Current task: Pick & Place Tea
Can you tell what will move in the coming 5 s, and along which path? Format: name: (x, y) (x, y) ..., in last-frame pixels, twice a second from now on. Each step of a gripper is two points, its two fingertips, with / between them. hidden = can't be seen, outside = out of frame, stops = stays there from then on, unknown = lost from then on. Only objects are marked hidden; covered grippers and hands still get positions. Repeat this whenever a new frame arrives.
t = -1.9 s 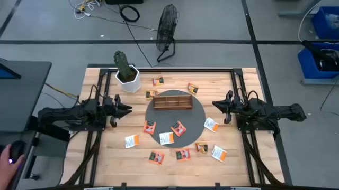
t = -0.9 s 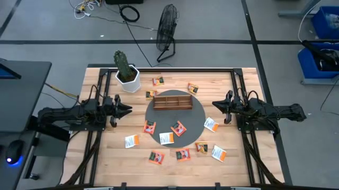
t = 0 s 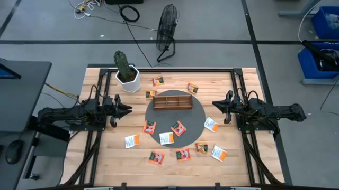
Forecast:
white and orange tea packet: (211, 125) (211, 125) (211, 125) (211, 125) (211, 125) (211, 125) (211, 125) (213, 123) (211, 120) (202, 112) (193, 103)
robot's left gripper: (133, 108)/(132, 111) (133, 107)/(132, 110) (130, 103)/(129, 105) (130, 103)/(129, 104) (129, 101)/(129, 102) (129, 101)/(129, 102) (130, 101)/(129, 102) (130, 99)/(129, 101) (130, 99)/(129, 100) (130, 99)/(128, 99) (129, 95)/(129, 96)
robot's right gripper: (212, 103)/(212, 103) (216, 95)/(215, 95) (217, 91)/(217, 91) (213, 105)/(213, 105) (211, 118)/(214, 116) (210, 118)/(213, 114) (210, 122)/(212, 118) (210, 120)/(211, 118) (210, 118)/(210, 118) (203, 110)/(203, 110) (192, 97)/(192, 97)

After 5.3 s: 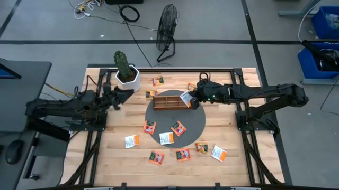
white and orange tea packet: (188, 99) (185, 93) (185, 88) (184, 86) (182, 86) (179, 86) (177, 90) (175, 95) stops
robot's left gripper: (135, 90)/(135, 91) (152, 82)/(153, 83) (168, 84)/(169, 87) (174, 81)/(177, 86) (175, 80)/(177, 84) (176, 82)/(176, 82) (173, 91)/(173, 91) (173, 93)/(173, 93) stops
robot's right gripper: (189, 93)/(189, 93) (186, 87)/(186, 87) (187, 82)/(187, 82) (186, 80)/(186, 80) (185, 79)/(185, 79) (182, 80)/(182, 80) (186, 89)/(188, 86) (179, 93)/(180, 88) (174, 94)/(175, 89) (175, 95)/(175, 90) (175, 97)/(175, 94)

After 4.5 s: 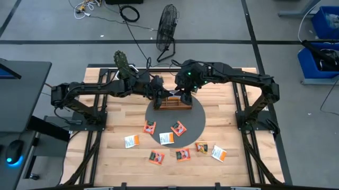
white and orange tea packet: (174, 96) (176, 95) (177, 95) (178, 95) (181, 97) (183, 99) stops
robot's left gripper: (173, 95)/(173, 95) (173, 94)/(173, 94) (173, 94)/(173, 94) (167, 90)/(168, 93) (155, 83)/(156, 87) (146, 81)/(147, 85) stops
robot's right gripper: (175, 95)/(175, 90) (175, 97)/(175, 94) (176, 93)/(176, 93) (180, 89)/(180, 89) (182, 92)/(182, 92) (184, 97)/(184, 97) (185, 94)/(185, 94) (185, 94)/(185, 94) (185, 94)/(185, 94) (185, 95)/(185, 94) (186, 94)/(186, 91)

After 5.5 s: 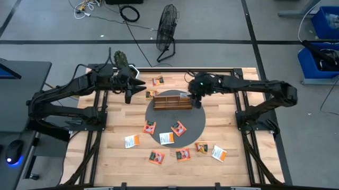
white and orange tea packet: (219, 154) (219, 154) (219, 154) (219, 154) (219, 154) (219, 154) hidden hidden hidden (189, 108) (185, 100)
robot's left gripper: (146, 83)/(147, 88) (150, 86)/(151, 90) (153, 86)/(154, 90) (155, 88)/(156, 92) (155, 88)/(156, 92) (155, 88)/(156, 92) (155, 88)/(156, 92) (155, 88)/(156, 92) (158, 84)/(160, 88) (166, 86)/(166, 90) (167, 85)/(165, 89)
robot's right gripper: (187, 97)/(189, 92) (206, 126)/(206, 124) (218, 142)/(217, 138) (219, 160)/(219, 151) (218, 166)/(219, 157) (216, 163)/(218, 156) (216, 157)/(216, 157) (213, 149)/(213, 149) (202, 126)/(202, 126) (188, 113)/(188, 113) (187, 98)/(187, 98)

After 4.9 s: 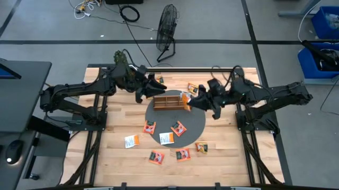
white and orange tea packet: (186, 102) (184, 91) (179, 89) (176, 88) (175, 90) (175, 96) (175, 101) stops
robot's left gripper: (167, 87)/(165, 91) (171, 85)/(168, 88) (174, 86)/(172, 88) (175, 89)/(173, 91) (174, 89)/(174, 90) (174, 100)/(174, 100) (173, 103)/(173, 103) stops
robot's right gripper: (187, 102)/(187, 102) (184, 91)/(184, 91) (179, 92)/(179, 92) (177, 88)/(177, 88) (179, 88)/(179, 88) (188, 90)/(188, 88) (185, 89)/(186, 87) (176, 95)/(178, 91) (176, 98)/(178, 95) (176, 100)/(177, 98) (177, 98)/(177, 98)

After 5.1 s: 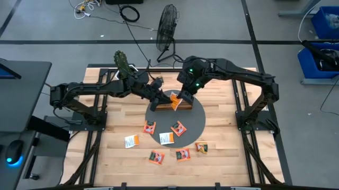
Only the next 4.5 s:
white and orange tea packet: (176, 101) (181, 97) (183, 97) stops
robot's left gripper: (172, 102)/(172, 102) (170, 101)/(170, 102) (169, 97)/(169, 98) (159, 85)/(158, 86) (155, 83)/(155, 84) stops
robot's right gripper: (178, 98)/(178, 97) (184, 92)/(184, 92) (188, 91)/(188, 91) (187, 98)/(187, 98) (187, 97)/(187, 97) (187, 96)/(187, 96) (186, 95)/(186, 94) (186, 95)/(186, 95) (187, 96)/(186, 92) (188, 89)/(189, 83)

